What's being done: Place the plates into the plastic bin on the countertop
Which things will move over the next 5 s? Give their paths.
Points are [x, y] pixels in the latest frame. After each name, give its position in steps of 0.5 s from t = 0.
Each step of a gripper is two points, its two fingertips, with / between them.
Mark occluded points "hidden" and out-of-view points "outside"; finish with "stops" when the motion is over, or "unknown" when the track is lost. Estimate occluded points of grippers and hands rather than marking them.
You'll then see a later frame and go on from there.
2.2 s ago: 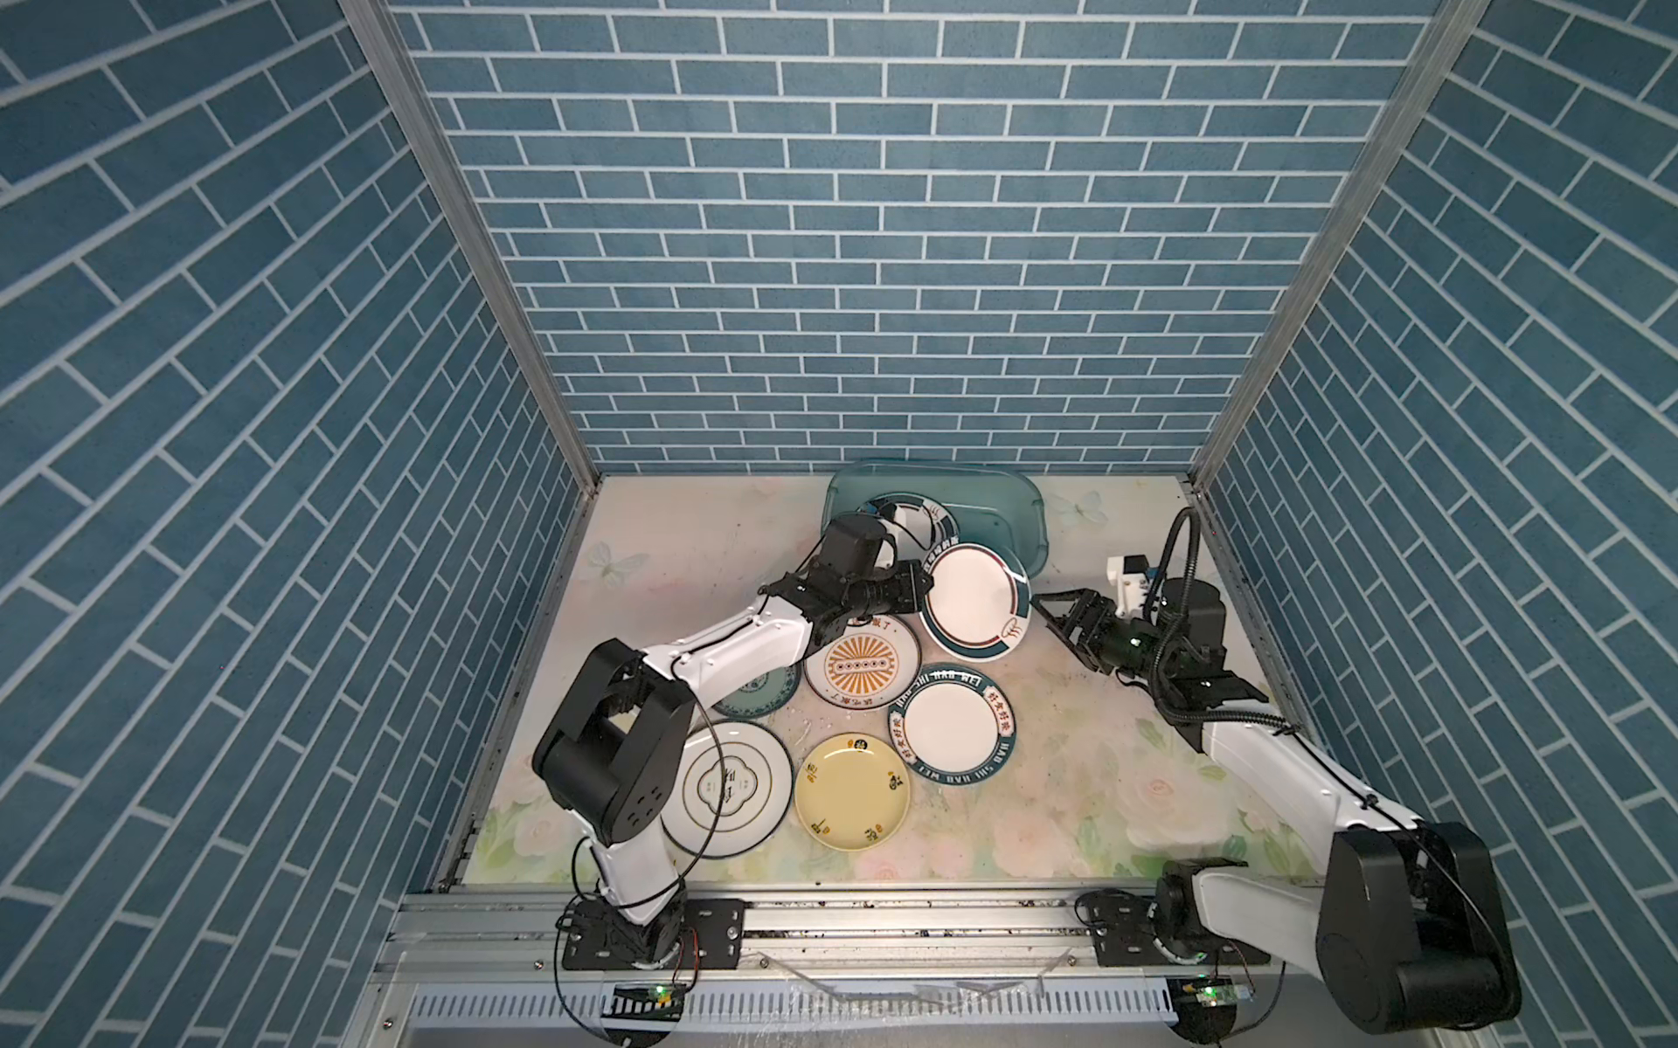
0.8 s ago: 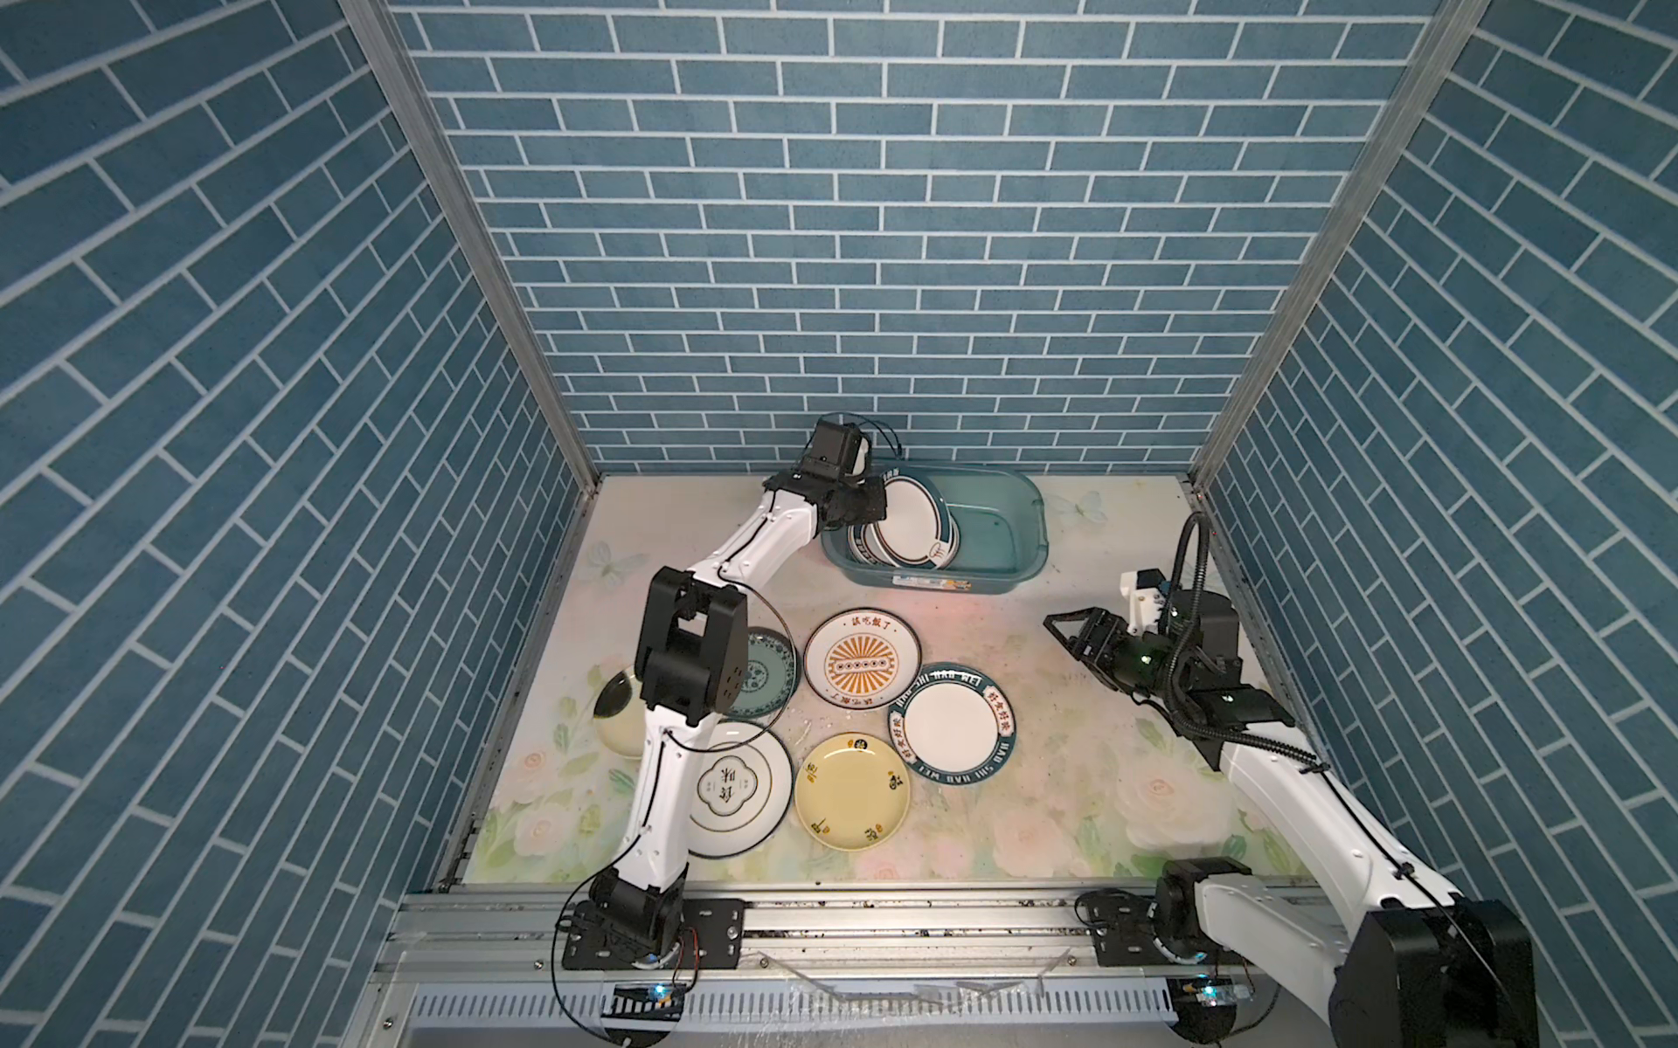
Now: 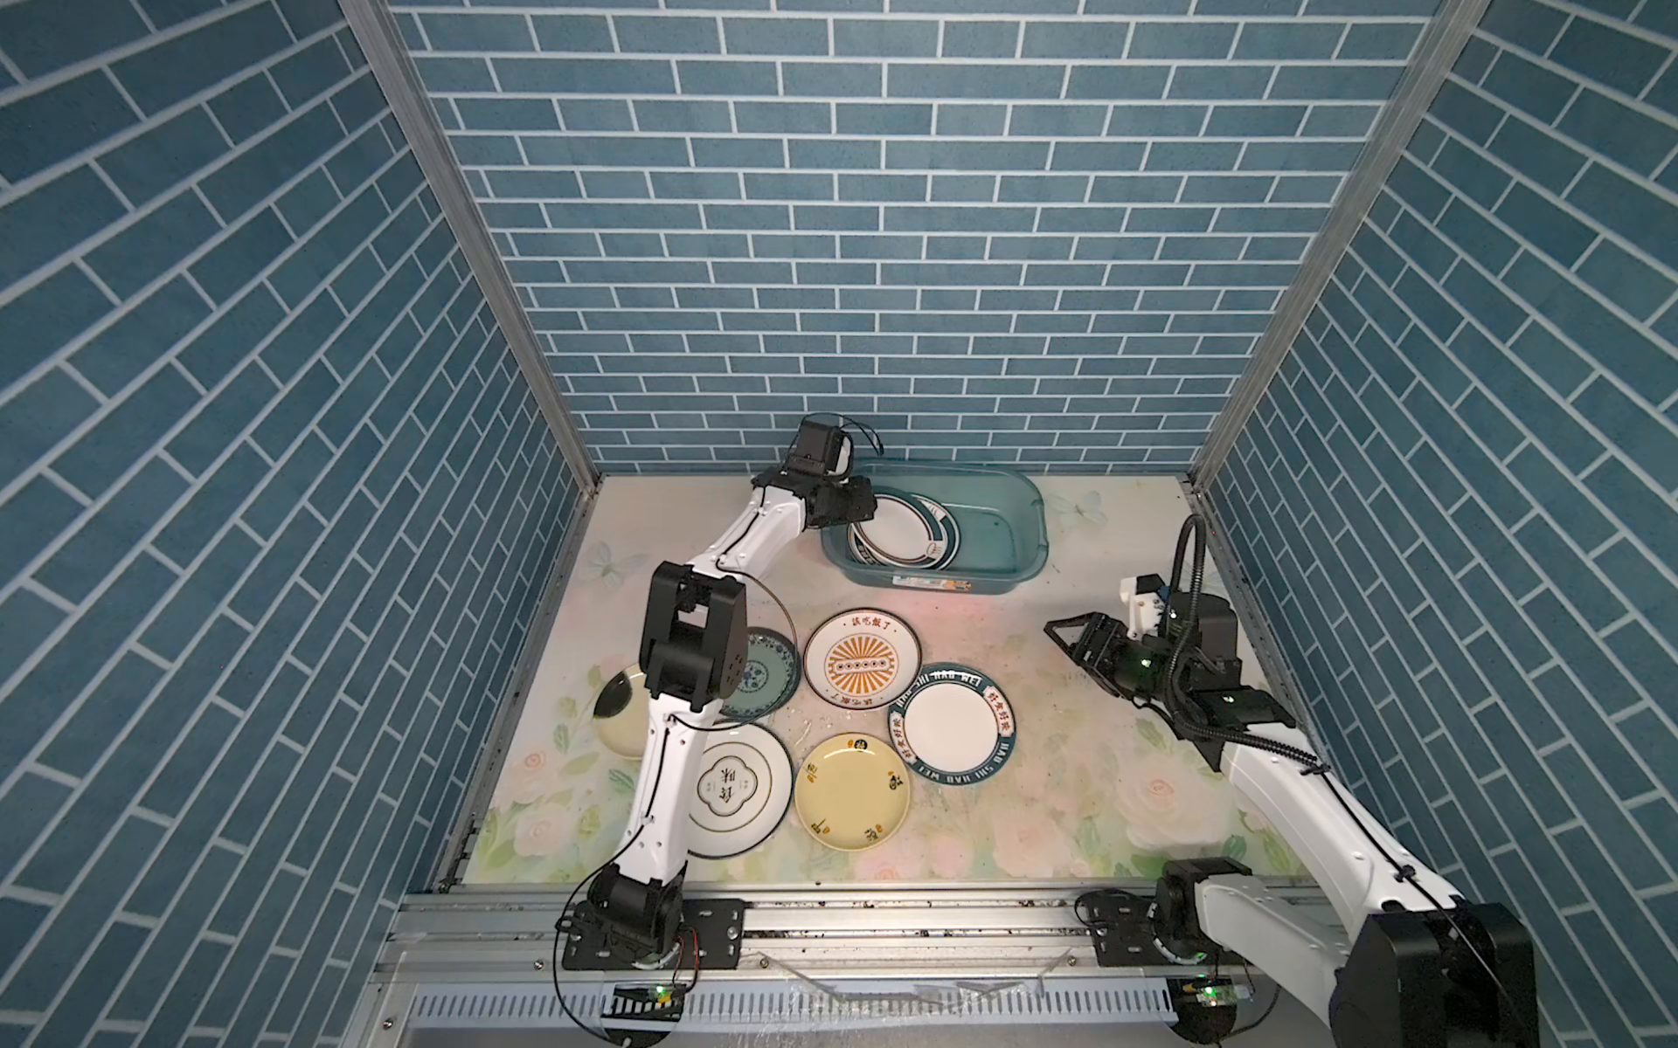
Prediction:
plate with green lettered rim: [952, 726] [952, 726] [952, 726] [952, 726] [952, 726] [956, 711] [978, 702] [976, 683] [963, 664] [957, 647] [960, 640]
robot's left gripper: [849, 506]/[876, 502] [845, 503]/[894, 498] [824, 476]/[881, 470] [791, 567]/[847, 557] [798, 596]/[851, 584] [811, 594]/[860, 579] [812, 594]/[860, 578] [825, 601]/[869, 584] [880, 609]/[906, 598] [900, 626]/[915, 619] [910, 627]/[913, 626]
robot's right gripper: [1047, 627]/[1068, 646] [1050, 637]/[1073, 657] [1034, 685]/[1054, 702] [1006, 706]/[1021, 718] [1004, 712]/[1009, 717] [1007, 706]/[1008, 707] [1035, 698]/[1037, 699] [1036, 683]/[1037, 684] [1022, 657]/[1023, 658] [1017, 647]/[1018, 648] [1020, 638]/[1021, 639]

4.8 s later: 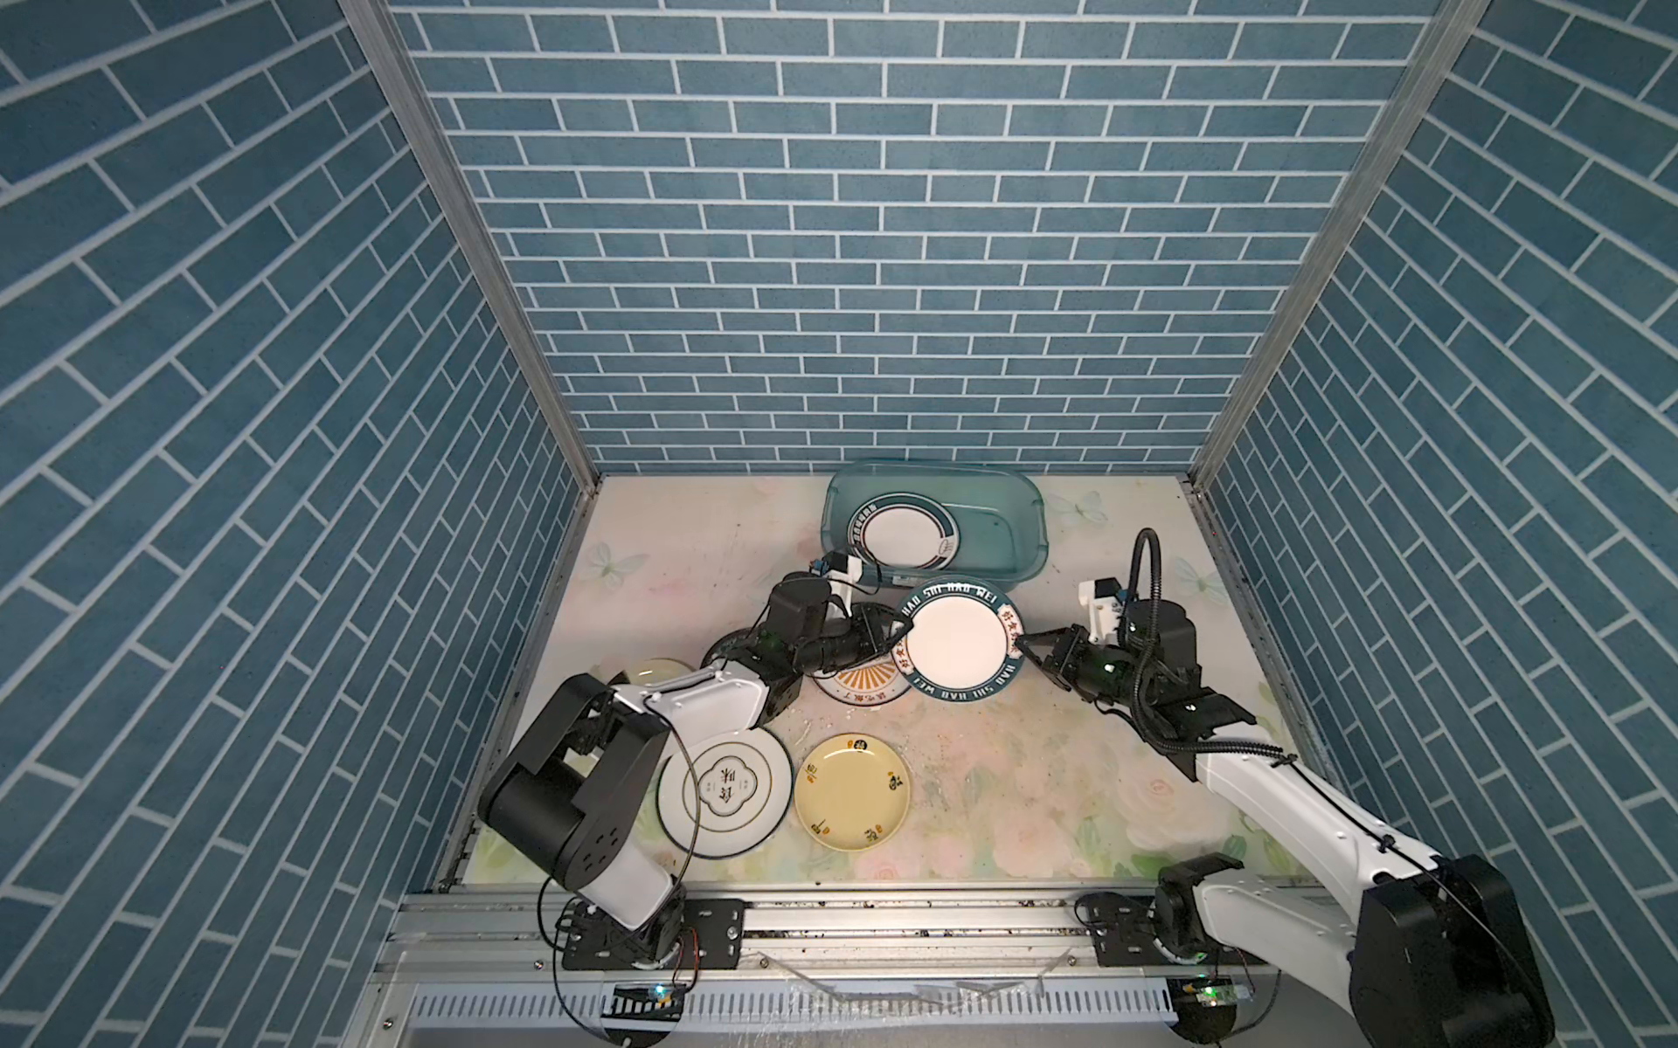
plate with green lettered rim: [957, 642] [965, 637] [961, 644] [960, 637] [963, 580] [954, 524] [936, 495] [929, 510] [923, 525] [917, 537] [916, 537]
robot's left gripper: [906, 626]/[912, 623] [916, 620]/[919, 619] [916, 623]/[918, 623] [910, 622]/[913, 621] [919, 551]/[922, 551] [909, 506]/[912, 506] [895, 476]/[898, 475] [878, 502]/[880, 501] [870, 506]/[885, 502] [865, 509]/[888, 503] [854, 517]/[898, 508]
robot's right gripper: [1019, 640]/[1020, 641] [1022, 640]/[1027, 644] [1022, 629]/[1047, 646] [1026, 649]/[1050, 665] [1027, 667]/[1050, 684] [1030, 673]/[1051, 689] stops

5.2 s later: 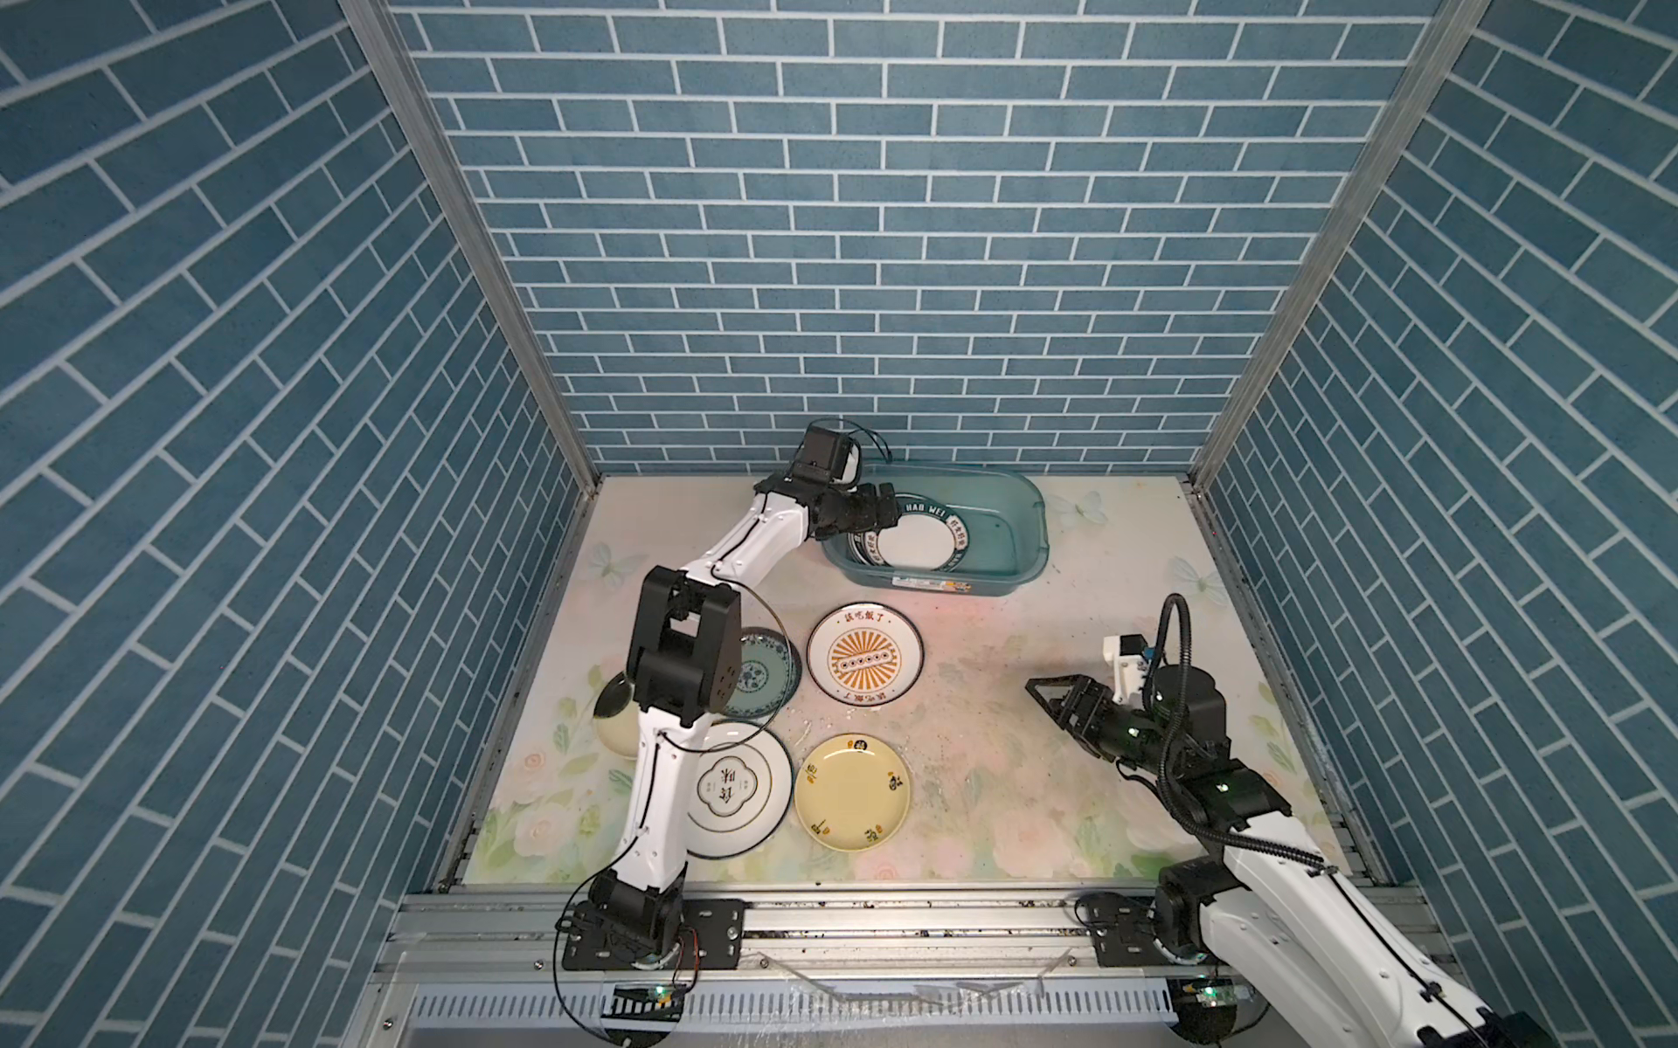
orange sunburst plate: [865, 652] [865, 652] [865, 652] [865, 652] [865, 652] [865, 652] [865, 652] [870, 651] [872, 641] [877, 624] [892, 611]
robot's left gripper: [850, 519]/[900, 509] [825, 519]/[880, 511] [774, 609]/[832, 602] [769, 667]/[817, 650] [793, 678]/[820, 659] [804, 686]/[824, 668] [818, 686]/[832, 673] [832, 673]/[833, 672] [825, 668]/[827, 666] [829, 642]/[831, 640] [846, 634]/[848, 633]
robot's right gripper: [1029, 685]/[1047, 702] [1011, 608]/[1035, 622] [971, 594]/[994, 603] [933, 623]/[954, 631] [932, 639]/[952, 648] [932, 641]/[952, 649] [933, 645]/[953, 654] [935, 649]/[956, 658] [938, 642]/[958, 650] [937, 634]/[953, 640] [944, 627]/[947, 629]

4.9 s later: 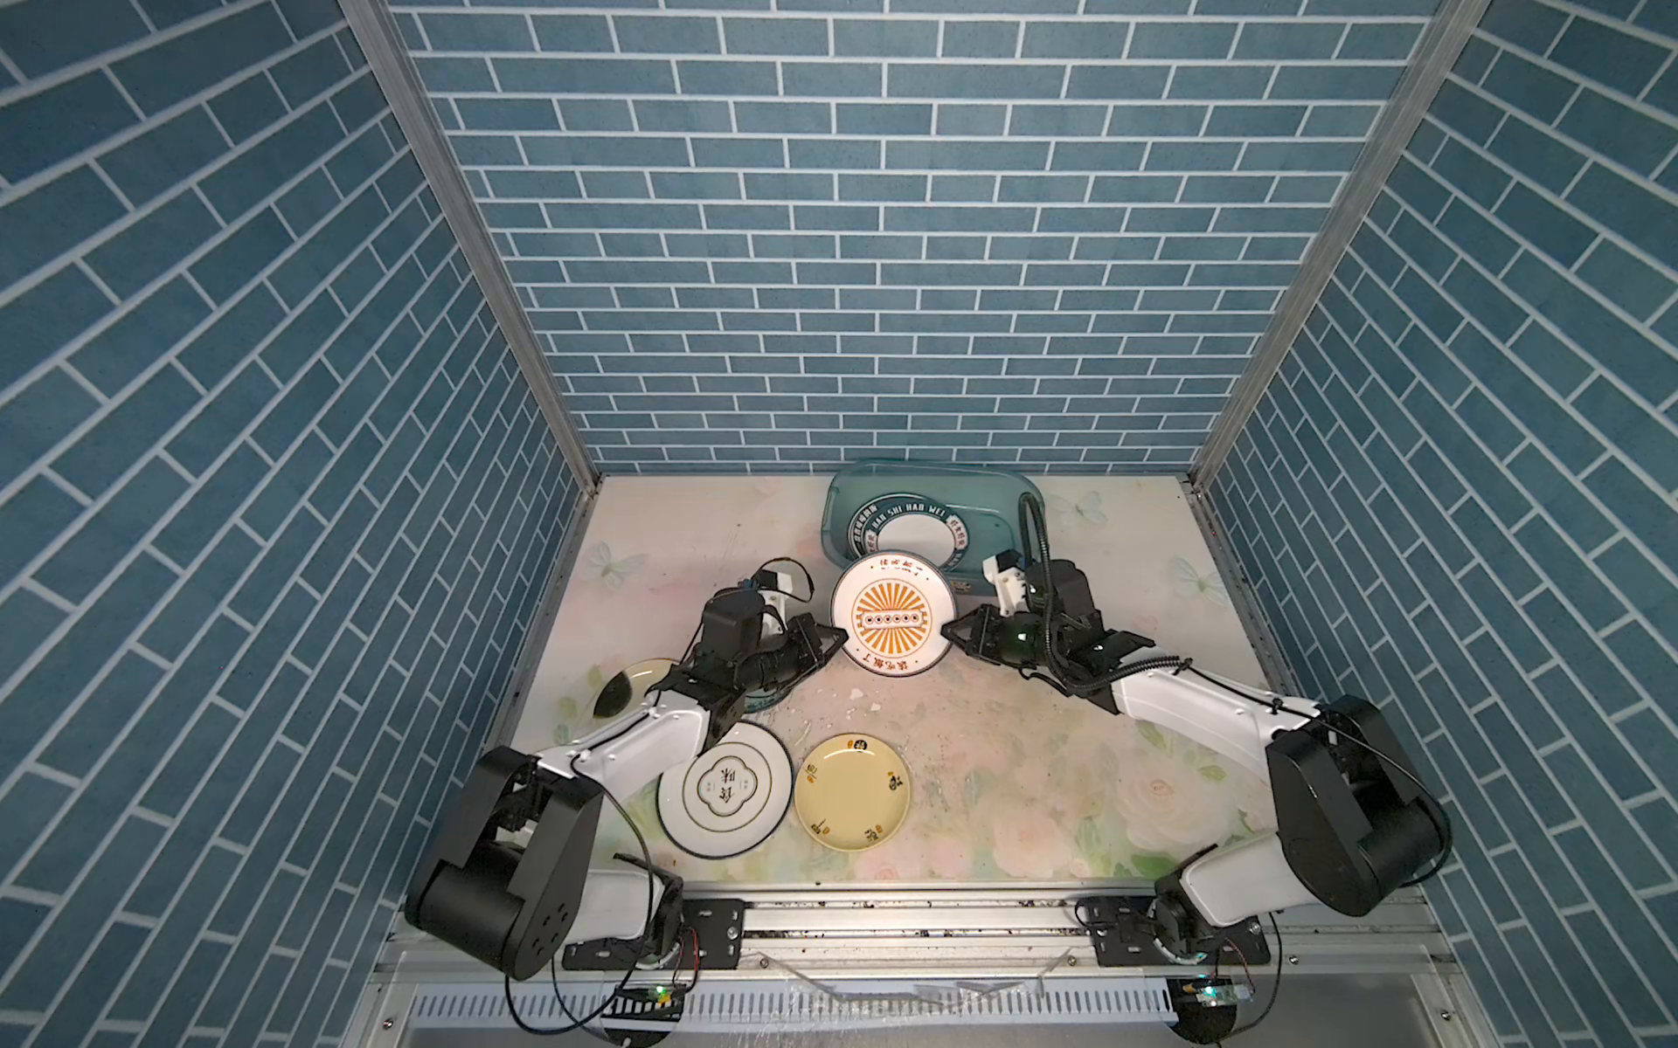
orange sunburst plate: [891, 613] [899, 600] [900, 593] [902, 590] [909, 586] [929, 552] [947, 498] [938, 515] [923, 523] [910, 529] [907, 527]
robot's left gripper: [845, 636]/[847, 635] [850, 628]/[852, 626] [852, 616]/[854, 615] [855, 612]/[857, 611] [856, 617]/[858, 616] [814, 587]/[860, 572] [778, 575]/[833, 561] [765, 567]/[821, 552] [747, 565]/[807, 551] stops
robot's right gripper: [944, 629]/[947, 630] [967, 619]/[974, 622] [971, 615]/[981, 619] [964, 605]/[973, 611] [957, 601]/[958, 602] [985, 559]/[985, 560] [991, 506]/[992, 507] [984, 522]/[985, 523] [965, 521]/[966, 522] [950, 527]/[956, 532] [935, 510]/[960, 527]

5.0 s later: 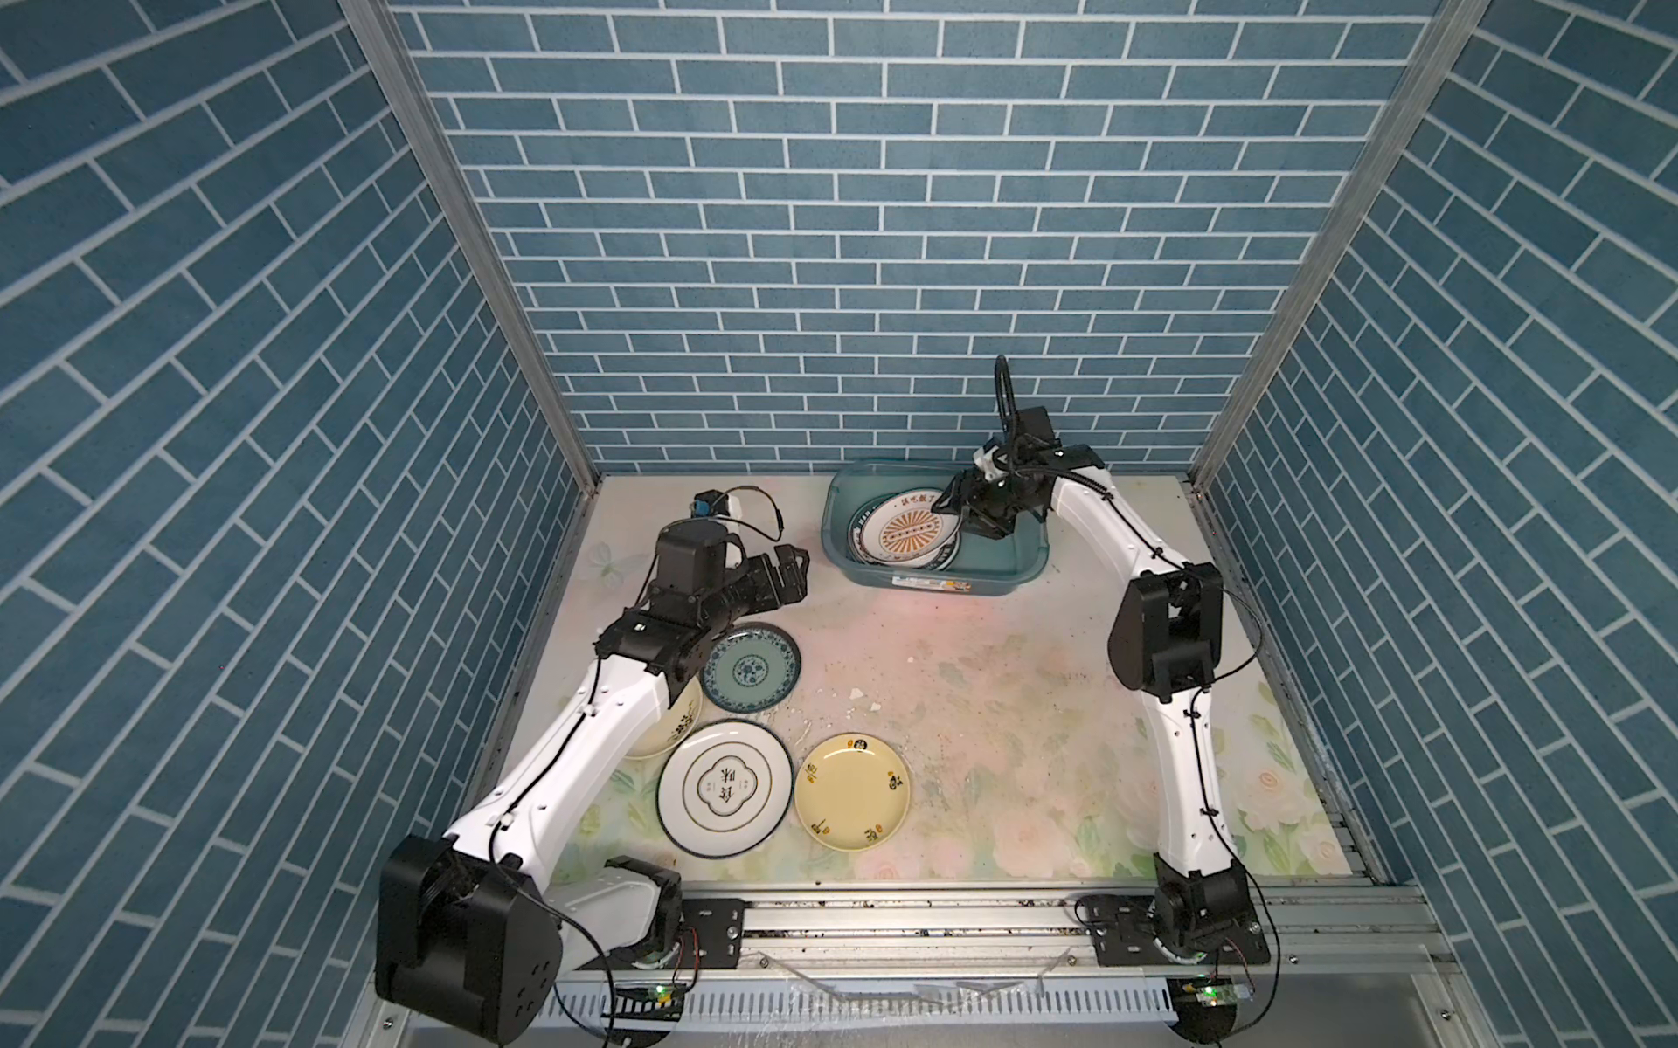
white plate with thin dark outline: [724, 789] [724, 789] [724, 789] [724, 789] [724, 789] [724, 787] [725, 779] [728, 771] [736, 758] stops
robot's left gripper: [746, 569]/[806, 556] [740, 574]/[800, 561] [703, 632]/[769, 612] [666, 743]/[734, 709] [667, 772]/[733, 736] [669, 781]/[734, 746] [685, 780]/[747, 745] [709, 744]/[767, 712] [744, 717]/[801, 688] [764, 703]/[819, 675] [741, 712]/[801, 684]
robot's right gripper: [935, 510]/[960, 527] [931, 514]/[972, 538] [949, 509]/[992, 526] [977, 578]/[1022, 591] [982, 590]/[1028, 603] stops

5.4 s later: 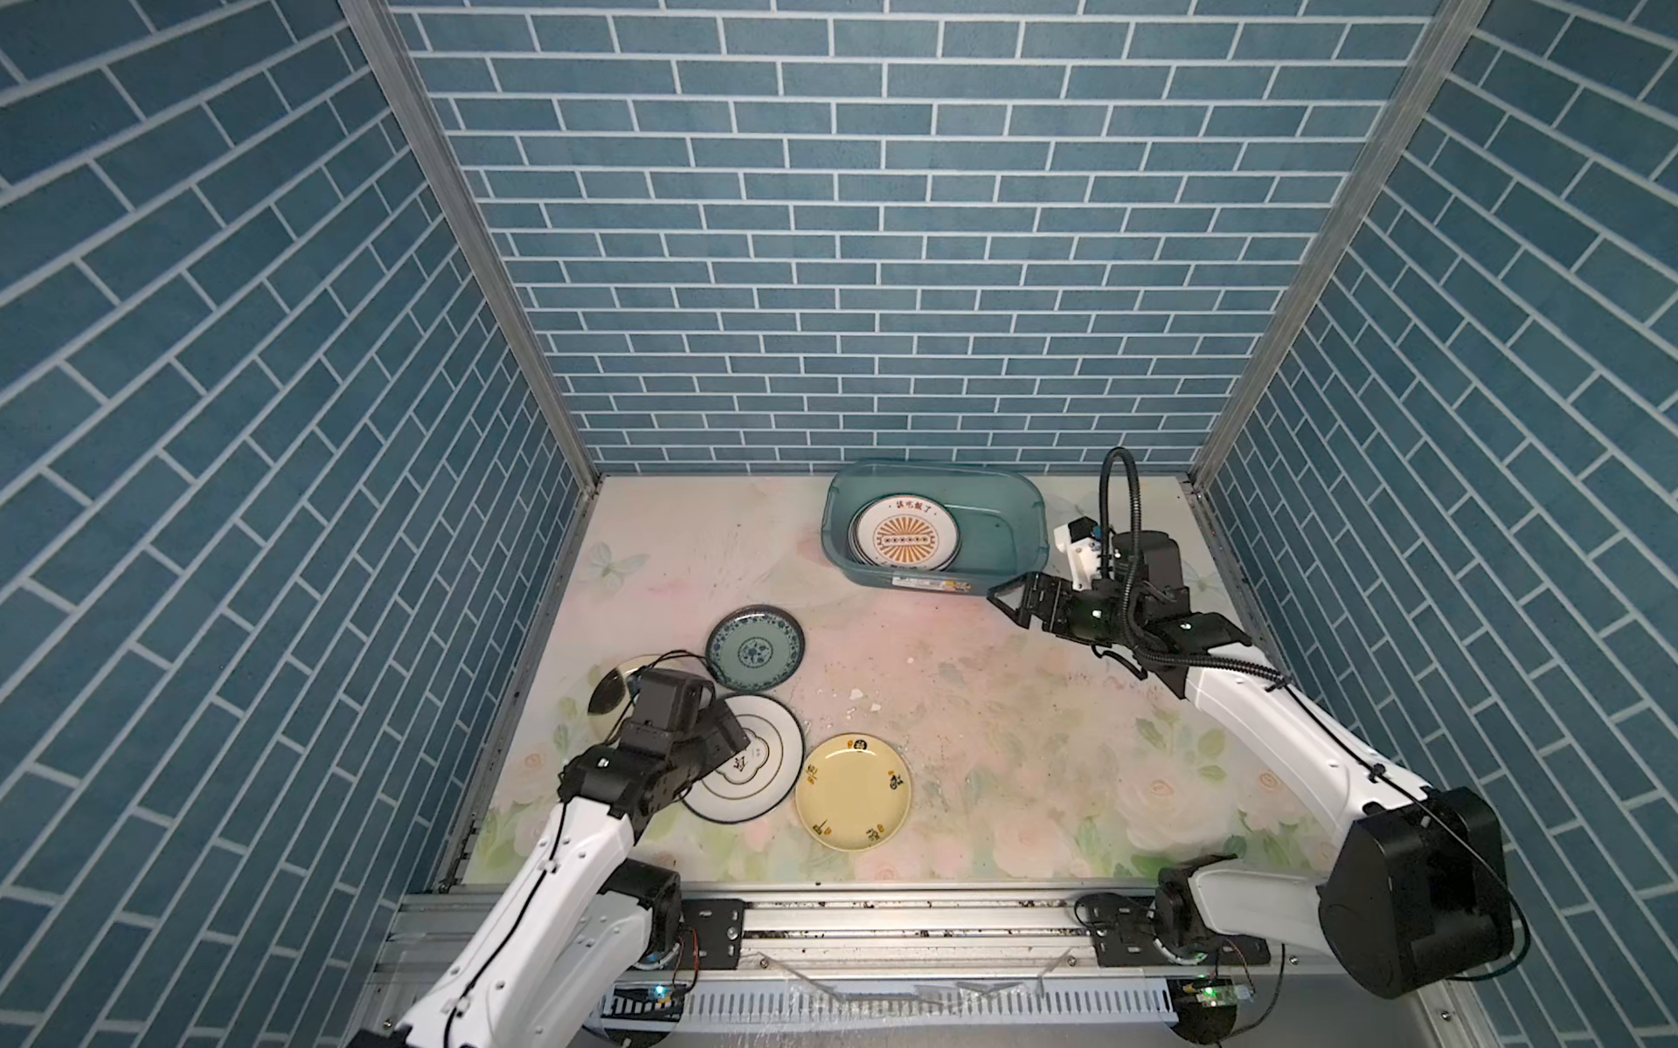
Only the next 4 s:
white plate with thin dark outline: [739, 757] [731, 760] [731, 765] [731, 765] [742, 752] [752, 741] [761, 731] [763, 720] [771, 695]
robot's left gripper: [687, 762]/[739, 725] [685, 799]/[725, 759] [671, 805]/[714, 761] [667, 818]/[704, 778] [690, 791]/[714, 764] [700, 782]/[712, 768] [710, 769]/[715, 763] [713, 747]/[715, 744] [720, 720]/[722, 717]

